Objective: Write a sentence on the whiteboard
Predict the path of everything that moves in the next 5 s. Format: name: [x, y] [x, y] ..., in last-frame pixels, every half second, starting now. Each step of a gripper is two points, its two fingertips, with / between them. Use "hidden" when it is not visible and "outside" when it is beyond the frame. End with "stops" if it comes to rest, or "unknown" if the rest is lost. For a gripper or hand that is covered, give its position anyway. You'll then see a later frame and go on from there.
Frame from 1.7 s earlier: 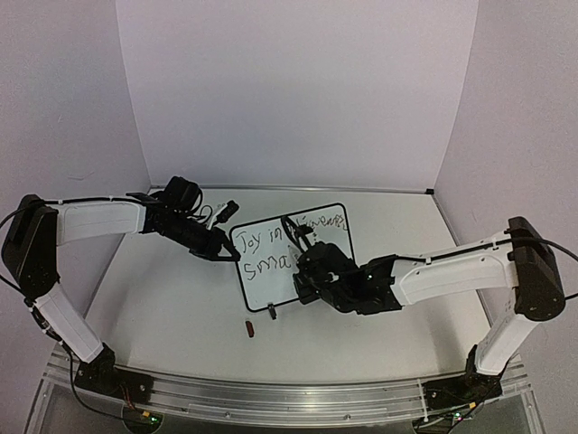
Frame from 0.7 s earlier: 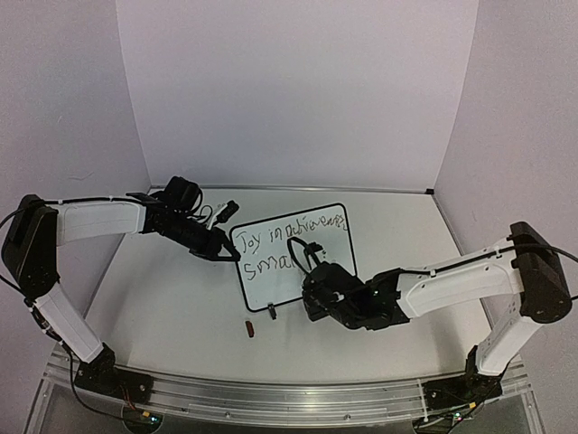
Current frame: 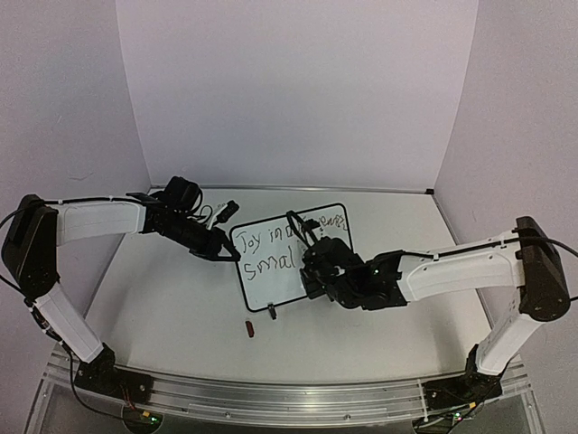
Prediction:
white marker: [304, 259] [305, 264] [307, 269] [308, 277] [311, 276] [315, 276] [313, 281] [312, 282] [325, 269] [320, 271] [315, 273]
left gripper: [238, 260]/[240, 256] [238, 260]/[240, 256] [238, 260]/[240, 256] [238, 260]/[240, 256] [238, 260]/[240, 256] [238, 260]/[240, 256] [238, 260]/[240, 256] [238, 260]/[240, 256] [238, 260]/[239, 256] [248, 268]/[242, 254] [258, 276]/[244, 252]
right gripper: [303, 264]/[308, 260] [304, 269]/[310, 265] [306, 275]/[311, 271] [307, 282]/[312, 279] [310, 280]/[315, 277] [313, 281]/[318, 277] [311, 285]/[316, 282] [310, 287]/[315, 283] [323, 274]/[329, 270] [323, 276]/[325, 272] [322, 279]/[321, 274]

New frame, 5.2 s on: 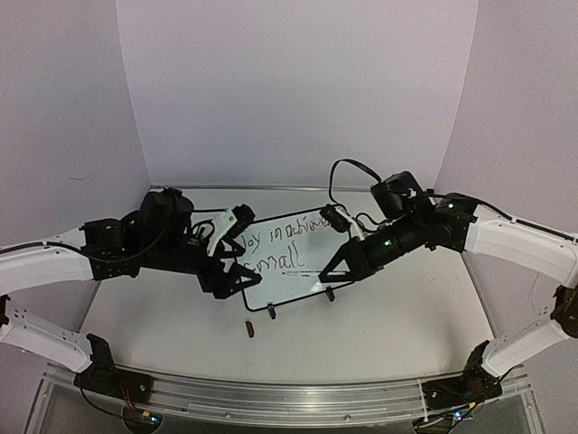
white marker: [313, 273] [312, 290] [316, 295] [314, 296] [299, 272] [292, 270] [296, 267] [327, 256] [345, 258] [349, 262] [350, 263]
left gripper: [261, 278]/[245, 251] [290, 305]/[277, 277] [296, 307]/[289, 291] [302, 307]/[302, 301] [292, 290]/[292, 285] [288, 285]/[288, 281] [286, 287]/[286, 282] [255, 304]/[255, 299] [254, 321]/[254, 316] [262, 331]/[261, 325] [270, 338]/[270, 333]
right gripper: [322, 279]/[320, 274] [318, 295]/[316, 290] [318, 299]/[315, 294] [314, 298]/[311, 294] [310, 275]/[309, 269] [290, 265]/[289, 260] [289, 260]/[288, 256] [323, 251]/[321, 244] [341, 253]/[340, 246] [345, 258]/[343, 251] [346, 259]/[344, 252]

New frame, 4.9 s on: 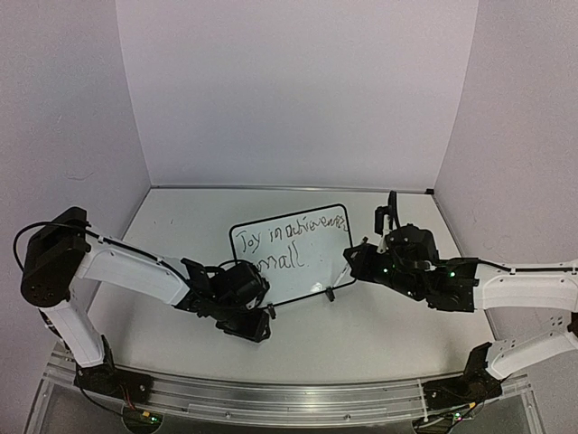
white marker: [350, 263] [349, 265] [347, 267] [347, 269] [348, 269] [351, 265] [353, 265] [353, 266] [353, 267] [349, 270] [337, 274]
left gripper: [268, 336]/[268, 331] [275, 345]/[276, 340] [278, 344]/[280, 338] [289, 340]/[290, 335] [281, 326]/[281, 321] [277, 329]/[277, 324] [275, 333]/[276, 325] [273, 333]/[275, 325] [273, 333]/[273, 325] [272, 336]/[272, 330] [271, 328]/[270, 323]
right gripper: [346, 259]/[344, 251] [344, 260]/[343, 253] [343, 262]/[341, 256] [342, 263]/[341, 258] [343, 263]/[341, 258] [347, 260]/[345, 254] [348, 260]/[347, 254] [349, 261]/[347, 254] [348, 262]/[346, 256] [345, 266]/[343, 259] [334, 269]/[332, 263]

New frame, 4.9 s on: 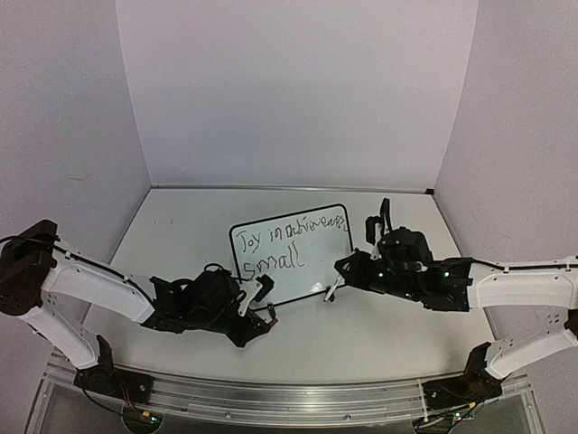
white marker: [340, 274] [319, 273] [314, 270] [313, 273] [310, 273] [309, 275] [307, 275] [305, 272] [304, 270] stops
red marker cap: [272, 324] [282, 306] [286, 308] [286, 308] [286, 308] [287, 307] [288, 303] [289, 298] stops
left gripper: [269, 330]/[268, 325] [280, 313]/[280, 308] [284, 316]/[284, 311] [284, 316]/[284, 311] [284, 316]/[284, 311] [284, 314]/[284, 310] [286, 311]/[285, 306] [287, 306]/[286, 302] stops
right gripper: [337, 269]/[335, 263] [314, 266]/[313, 261] [310, 262]/[309, 257] [308, 265]/[307, 261] [306, 265]/[305, 261] [305, 267]/[304, 262] [302, 268]/[301, 263] [298, 266]/[297, 261] [296, 264]/[295, 260] [293, 265]/[292, 261] [290, 267]/[290, 262]

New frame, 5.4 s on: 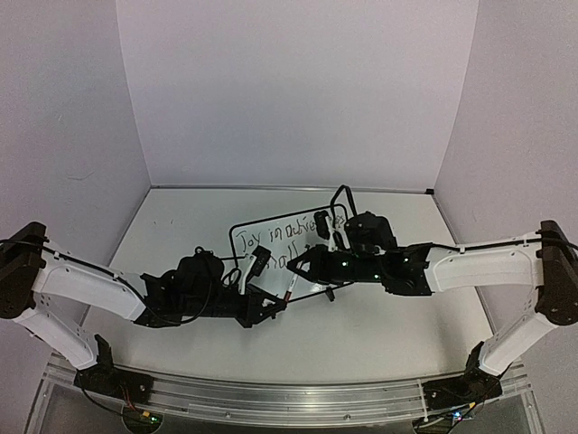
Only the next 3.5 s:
white marker: [297, 271] [311, 275] [330, 279] [358, 288] [355, 301] [350, 306] stops
red marker cap: [286, 298] [299, 301] [316, 306] [350, 313] [351, 324] stops
left gripper: [285, 307]/[284, 302] [282, 291]/[281, 286] [277, 269]/[277, 263] [232, 244]/[232, 239] [201, 239]/[196, 231] [167, 229]/[156, 216] [152, 242]/[144, 224] [144, 252]/[138, 230]
right gripper: [288, 268]/[288, 263] [303, 271]/[302, 266] [323, 275]/[322, 269] [357, 287]/[358, 274] [364, 291]/[367, 268] [389, 269]/[392, 245] [414, 266]/[418, 242] [428, 267]/[432, 242]

